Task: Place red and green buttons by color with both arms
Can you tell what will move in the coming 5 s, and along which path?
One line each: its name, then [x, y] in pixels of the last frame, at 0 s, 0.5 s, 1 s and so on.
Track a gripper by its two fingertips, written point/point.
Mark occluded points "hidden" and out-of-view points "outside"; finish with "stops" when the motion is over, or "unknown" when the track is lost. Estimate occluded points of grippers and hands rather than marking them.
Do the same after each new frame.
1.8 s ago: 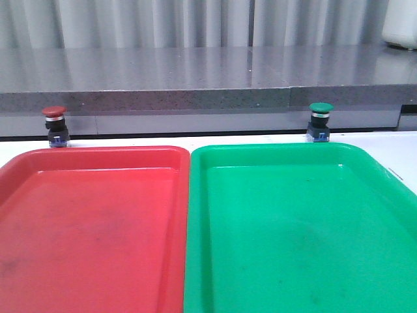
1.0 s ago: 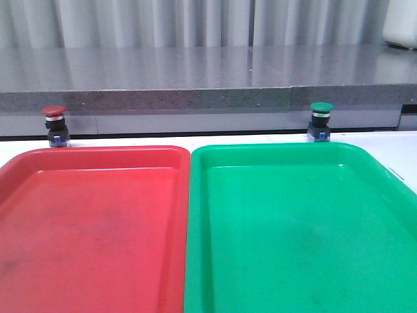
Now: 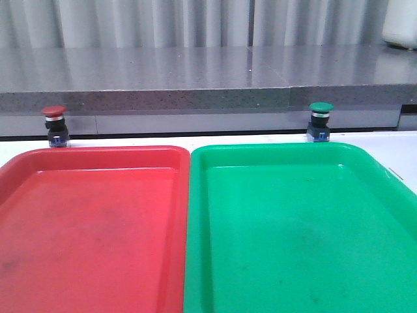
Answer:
red push button: [57, 127] [57, 127] [57, 127] [57, 127] [57, 127] [57, 127] [46, 101] [14, 64] [18, 105] [48, 161] [62, 184]
robot's left gripper: outside outside outside/[17, 71] [30, 118]/[67, 115] [61, 150]/[94, 146] [72, 152]/[92, 150] [64, 131]/[83, 130] [19, 81]/[43, 77] [23, 136]/[51, 132] [74, 186]/[99, 185] [84, 214]/[108, 213]

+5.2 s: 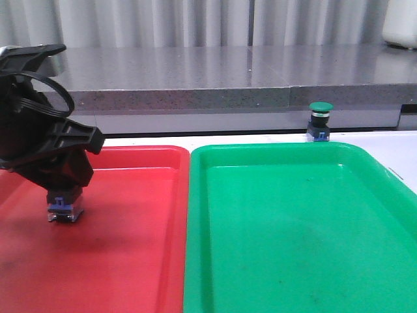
green push button: [320, 123] [320, 123] [320, 123] [320, 123] [320, 123] [320, 123] [320, 123] [320, 123] [320, 123] [320, 123] [323, 109]
robot's left gripper: [85, 216]/[108, 215] [71, 197]/[113, 195] outside/[28, 87] outside outside stops
robot's right gripper: outside outside outside outside outside outside outside [354, 64]/[400, 57] [311, 87]/[347, 86] [300, 119]/[332, 120] [306, 117]/[326, 118]

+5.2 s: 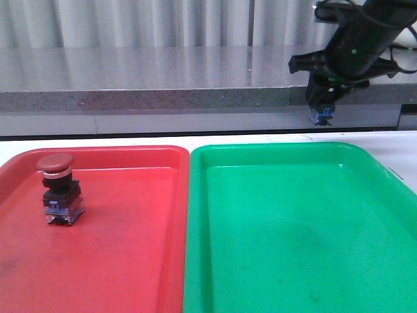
green push button: [324, 104] [332, 125] [333, 163] [317, 185] [315, 191] stops
robot's right gripper: [309, 98]/[329, 99] [316, 58]/[340, 57] [302, 164]/[328, 157] [287, 189]/[312, 182] [283, 197]/[316, 187] [290, 153]/[328, 143] [367, 62]/[415, 55] outside outside outside outside

